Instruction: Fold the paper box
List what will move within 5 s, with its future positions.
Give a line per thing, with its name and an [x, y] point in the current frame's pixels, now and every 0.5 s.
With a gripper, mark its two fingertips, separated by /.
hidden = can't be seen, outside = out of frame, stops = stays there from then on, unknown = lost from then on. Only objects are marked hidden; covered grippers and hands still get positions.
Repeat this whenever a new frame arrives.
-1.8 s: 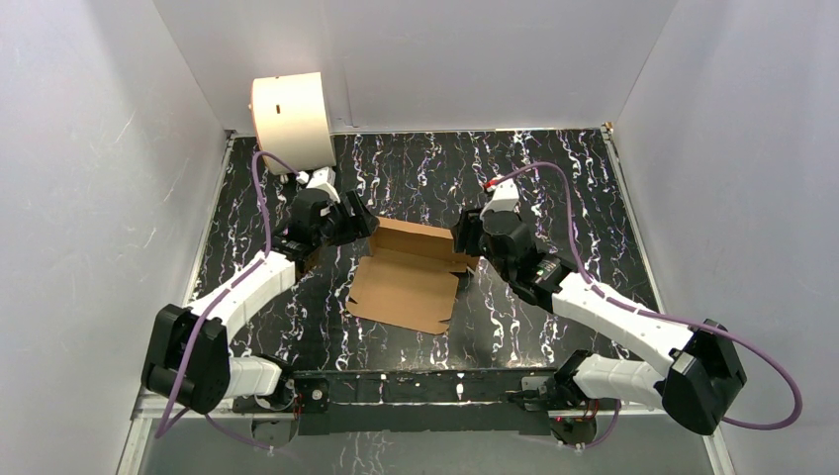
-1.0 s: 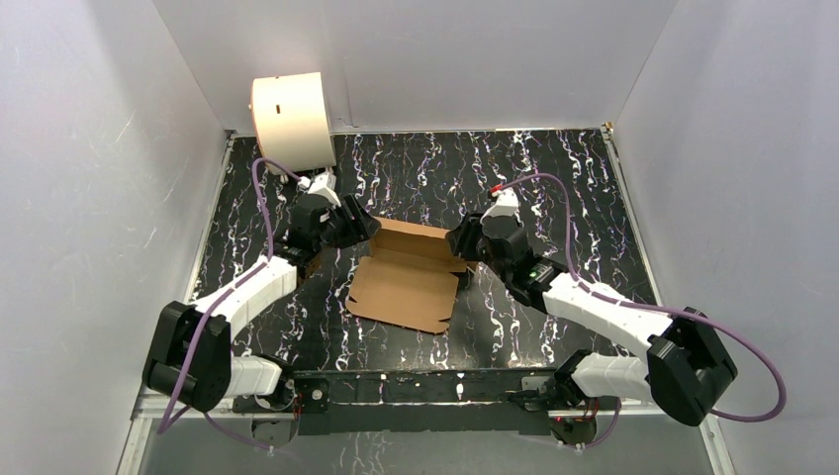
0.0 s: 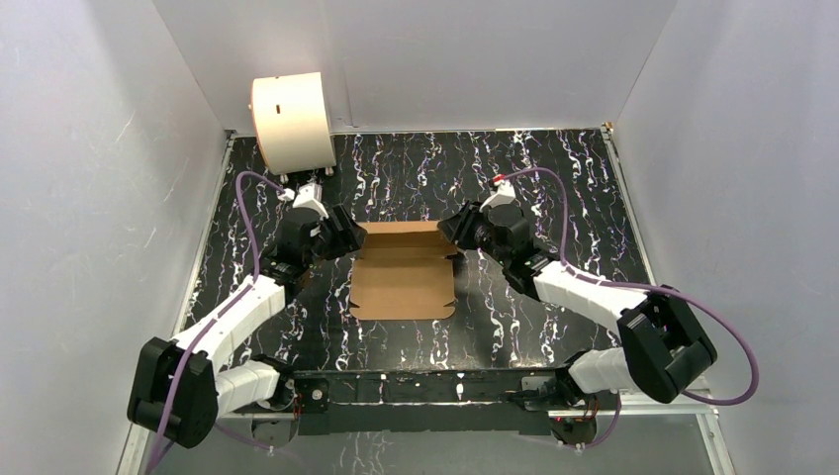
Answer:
robot's left gripper: [341, 238]/[364, 231] [367, 245]/[394, 245] [396, 256]/[423, 262] [405, 256]/[431, 265] [414, 247]/[440, 259] [421, 255]/[446, 272] [423, 247]/[448, 262] [424, 246]/[442, 256] [415, 242]/[434, 250] [407, 246]/[427, 253] [408, 244]/[430, 251]
robot's right gripper: [440, 223]/[449, 224] [476, 212]/[492, 209] [473, 228]/[487, 221] [464, 233]/[471, 227] [465, 233]/[465, 233] [460, 239]/[460, 239] [459, 239]/[459, 239] [458, 240]/[458, 240] [457, 242]/[457, 242] [456, 244]/[457, 242] [466, 232]/[474, 224]

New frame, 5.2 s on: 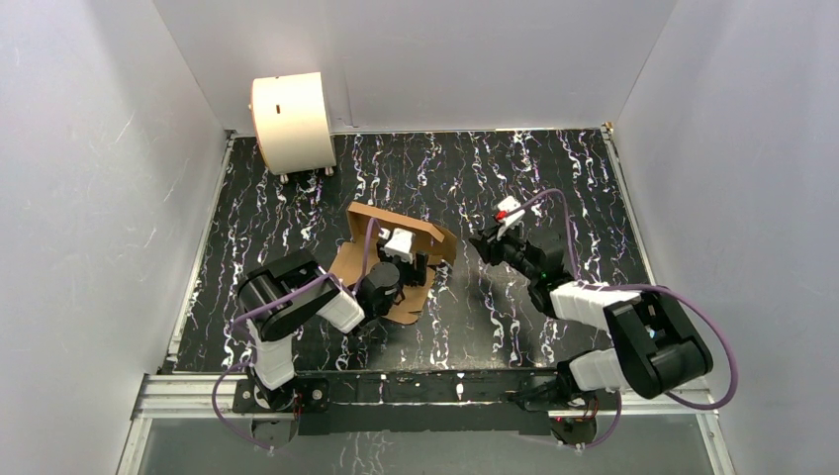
robot's left gripper: [406, 247]/[428, 254] [409, 251]/[437, 266] [415, 251]/[442, 267] [414, 250]/[436, 261] [412, 248]/[436, 258] [410, 249]/[425, 254] [401, 250]/[421, 256] [397, 249]/[422, 259] [397, 248]/[424, 262] [404, 240]/[432, 257] [408, 237]/[429, 248]
robot's right gripper: [470, 236]/[478, 230] [458, 246]/[466, 239] [453, 246]/[461, 239] [449, 251]/[456, 243] [446, 253]/[453, 244] [443, 253]/[449, 244] [444, 244]/[453, 233] [438, 243]/[450, 231] [441, 238]/[441, 238] stops

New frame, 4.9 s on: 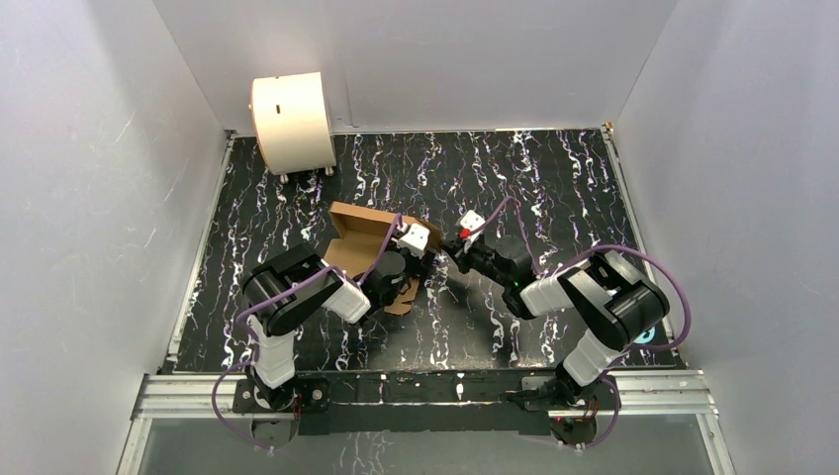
brown cardboard box: [378, 255] [375, 257] [371, 257] [368, 257] [365, 257] [361, 257] [359, 257] [358, 256] [359, 254] [364, 253] [367, 251]
robot's left gripper: [406, 236]/[429, 248] [399, 242]/[420, 251] [394, 251]/[411, 257] [394, 252]/[407, 256] [396, 253]/[407, 256] [396, 255]/[408, 258] [394, 251]/[408, 256] [380, 260]/[397, 262] [373, 267]/[385, 267] [380, 268]/[392, 267] [382, 267]/[394, 266]
robot's right gripper: [439, 241]/[439, 241] [439, 248]/[439, 248] [443, 249]/[448, 243] [434, 244]/[438, 238] [419, 250]/[423, 245] [412, 249]/[417, 241] [411, 253]/[416, 245] [414, 259]/[419, 252] [411, 263]/[416, 255] [410, 258]/[418, 248] [421, 273]/[431, 258]

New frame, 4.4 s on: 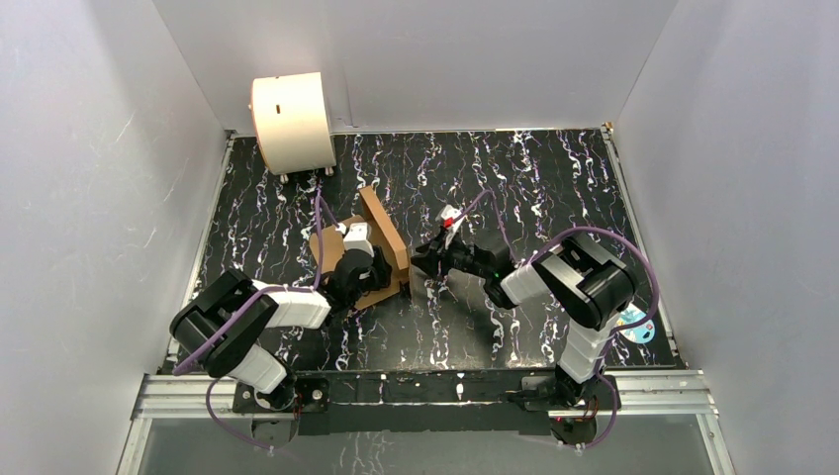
brown cardboard box: [363, 253] [367, 251] [370, 249] [373, 248] [372, 249] [381, 253] [387, 255] [386, 255] [384, 256] stops
robot's left gripper: [379, 268]/[391, 267] [382, 267]/[393, 266] [385, 266]/[396, 265] [385, 266]/[396, 265] [386, 266]/[396, 265] [388, 266]/[398, 265] [377, 268]/[394, 267] [353, 262]/[373, 259] [347, 260]/[369, 256] stops
robot's right gripper: [409, 257]/[415, 248] [421, 272]/[432, 257] [414, 270]/[424, 257] [418, 272]/[431, 255] [411, 283]/[423, 265] [408, 266]/[423, 251] [420, 260]/[443, 244] [409, 228]/[442, 225] [402, 235]/[433, 233] [393, 236]/[424, 233] [396, 237]/[424, 234]

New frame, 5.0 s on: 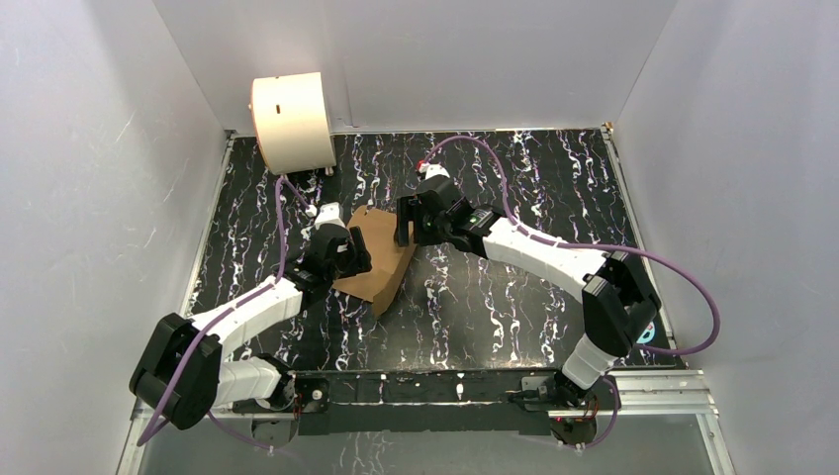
brown cardboard box: [378, 256] [384, 261] [391, 265] [394, 266] [394, 266] [392, 266] [392, 266] [391, 266] [390, 266] [386, 264] [382, 262]
robot's left gripper: [345, 259]/[367, 255] [346, 260]/[368, 255] [347, 256]/[369, 252] [368, 272]/[388, 271] [391, 274]/[413, 279] [403, 271]/[427, 280] [407, 267]/[432, 278] [414, 259]/[440, 273] [414, 252]/[435, 261] [409, 258]/[424, 261] [405, 260]/[419, 261]
robot's right gripper: [396, 237]/[424, 234] [392, 235]/[417, 233] [397, 226]/[408, 222] [435, 235]/[451, 224] [453, 263]/[470, 252] [455, 260]/[467, 253] [452, 257]/[460, 252] [452, 254]/[452, 254] [451, 254]/[451, 254] [449, 256]/[449, 256] [443, 262]/[448, 257]

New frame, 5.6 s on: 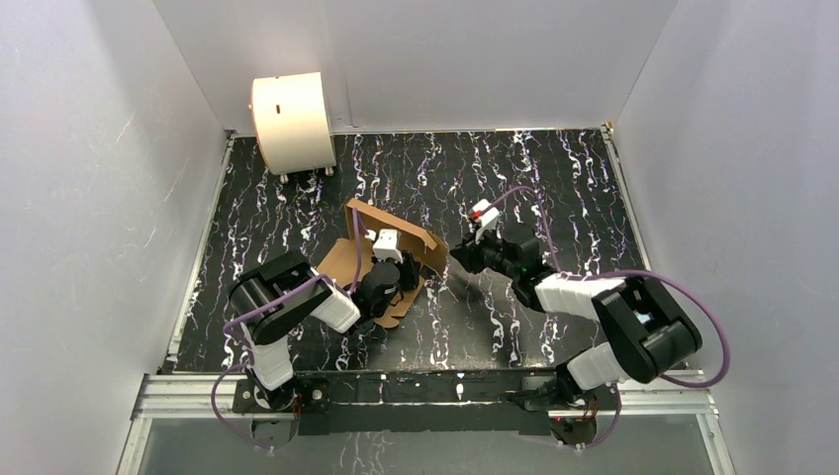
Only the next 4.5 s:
robot's left gripper: [405, 260]/[418, 261] [405, 260]/[418, 261] [406, 261]/[420, 262] [399, 266]/[414, 268] [388, 268]/[406, 270] [389, 277]/[400, 277] [393, 276]/[404, 276] [397, 275]/[407, 275] [382, 266]/[397, 265] [376, 225]/[389, 217]
robot's right gripper: [450, 250]/[455, 246] [430, 259]/[435, 253] [425, 257]/[433, 248] [424, 258]/[431, 249] [425, 268]/[433, 258] [416, 278]/[425, 264] [414, 275]/[429, 257] [416, 284]/[430, 264] [426, 276]/[445, 257] [428, 269]/[451, 252]

